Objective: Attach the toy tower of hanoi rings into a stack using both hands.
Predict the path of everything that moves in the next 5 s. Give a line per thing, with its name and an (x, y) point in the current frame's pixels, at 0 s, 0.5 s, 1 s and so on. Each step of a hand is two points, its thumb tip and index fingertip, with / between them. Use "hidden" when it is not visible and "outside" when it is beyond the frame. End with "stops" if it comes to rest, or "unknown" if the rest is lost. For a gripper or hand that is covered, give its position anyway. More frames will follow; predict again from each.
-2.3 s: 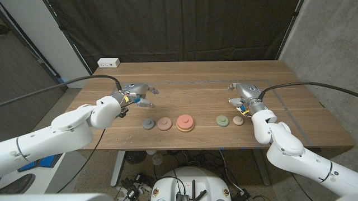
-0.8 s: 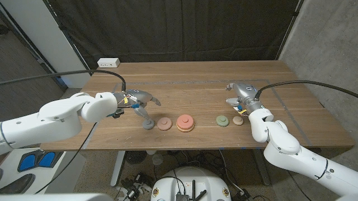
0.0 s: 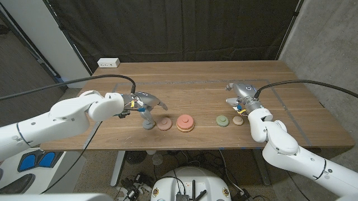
left robot hand: (153, 122)/(167, 109) (155, 124)/(171, 112) (157, 126)/(173, 114) (158, 127)/(173, 116) (159, 129)/(173, 117) (160, 130)/(173, 118) stops

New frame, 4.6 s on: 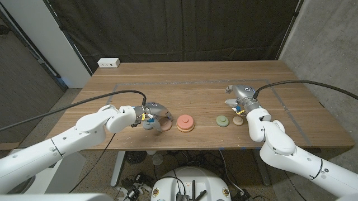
dusty pink ring: (164, 124) (164, 124) (163, 124) (164, 119) (164, 114) (164, 109) (166, 108) (170, 108) (176, 109) (179, 111) (182, 113)
left robot hand: (161, 132)/(172, 119) (161, 131)/(172, 119) (159, 132)/(171, 119) (160, 125)/(171, 114) (160, 120)/(172, 109) (159, 115)/(171, 105) (161, 113)/(173, 103) (165, 114)/(177, 104) (170, 114)/(183, 105) (173, 116)/(187, 107) (177, 118)/(190, 109)

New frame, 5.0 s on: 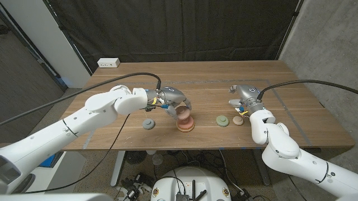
dusty pink ring: (182, 113) (184, 115) stops
left robot hand: (177, 118)/(190, 109) (178, 120)/(192, 111) (179, 123)/(193, 113) (180, 124)/(194, 115) (181, 125)/(195, 117) (181, 125)/(195, 116) (180, 124)/(195, 115) (180, 123)/(195, 114) (179, 123)/(195, 114) (178, 122)/(193, 110) (176, 118)/(189, 105)

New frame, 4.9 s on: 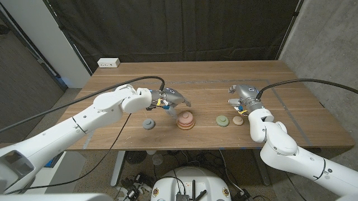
left robot hand: (177, 118)/(190, 106) (174, 116)/(185, 102) (170, 112)/(178, 98) (167, 108)/(173, 94) (164, 103)/(169, 91) (160, 101)/(164, 89) (156, 99)/(160, 88) (154, 100)/(157, 90) stops

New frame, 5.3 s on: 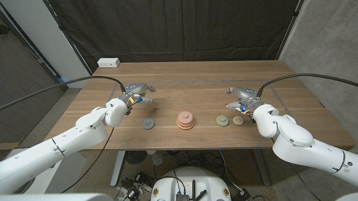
right robot hand: (227, 107)/(227, 93) (225, 110)/(225, 97) (224, 113)/(224, 99) (223, 116)/(224, 101) (222, 119)/(223, 104) (221, 122)/(223, 107) (220, 124)/(223, 110) (220, 125)/(223, 112) stops

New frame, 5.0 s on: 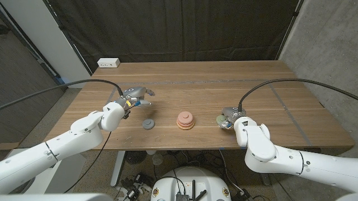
green ring: (222, 120) (222, 120) (223, 120) (222, 120) (222, 118) (222, 114) (217, 111) (212, 108) (207, 107) (202, 106) (197, 106)
right robot hand: (219, 126)/(222, 114) (219, 125)/(222, 113) (220, 125)/(222, 113) (220, 124)/(221, 112) (219, 123)/(220, 111) (220, 119)/(220, 107) (216, 117)/(215, 104) (212, 114)/(210, 101) (208, 113)/(205, 100) (204, 113)/(200, 99) (200, 112)/(195, 99)

